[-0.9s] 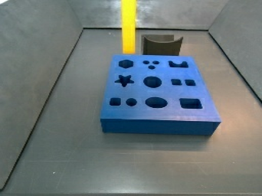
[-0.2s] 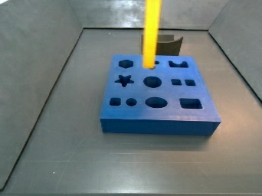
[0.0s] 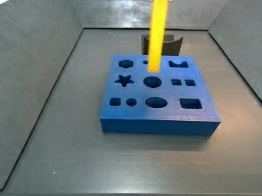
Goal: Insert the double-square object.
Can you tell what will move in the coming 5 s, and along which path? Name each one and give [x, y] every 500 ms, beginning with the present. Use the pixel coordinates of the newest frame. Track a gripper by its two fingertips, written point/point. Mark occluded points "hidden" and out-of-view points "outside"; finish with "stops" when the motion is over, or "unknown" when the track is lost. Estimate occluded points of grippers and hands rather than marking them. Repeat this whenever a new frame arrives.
yellow double-square peg: [158, 29] [175, 38] [183, 39] [193, 34] [199, 32] [196, 34] [197, 38] [201, 39] [200, 41] [197, 46] [196, 48]
gripper: [172, 1]/[148, 2] [188, 14]/[164, 13] [197, 22]/[174, 20] [212, 9]/[191, 7] [215, 15]/[195, 11] [207, 17]/[191, 11] [206, 25]/[195, 18] [209, 28]/[201, 20] [206, 31]/[200, 24] [202, 35]/[198, 27] [200, 39]/[196, 31]

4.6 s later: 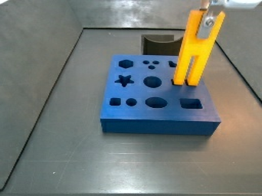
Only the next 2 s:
yellow double-square peg: [197, 47] [196, 48] [194, 48] [193, 49] [193, 53]
gripper: [202, 37]/[198, 30] [197, 38]/[193, 30] [199, 39]/[194, 31] [199, 39]/[194, 31] [197, 46]/[193, 38]

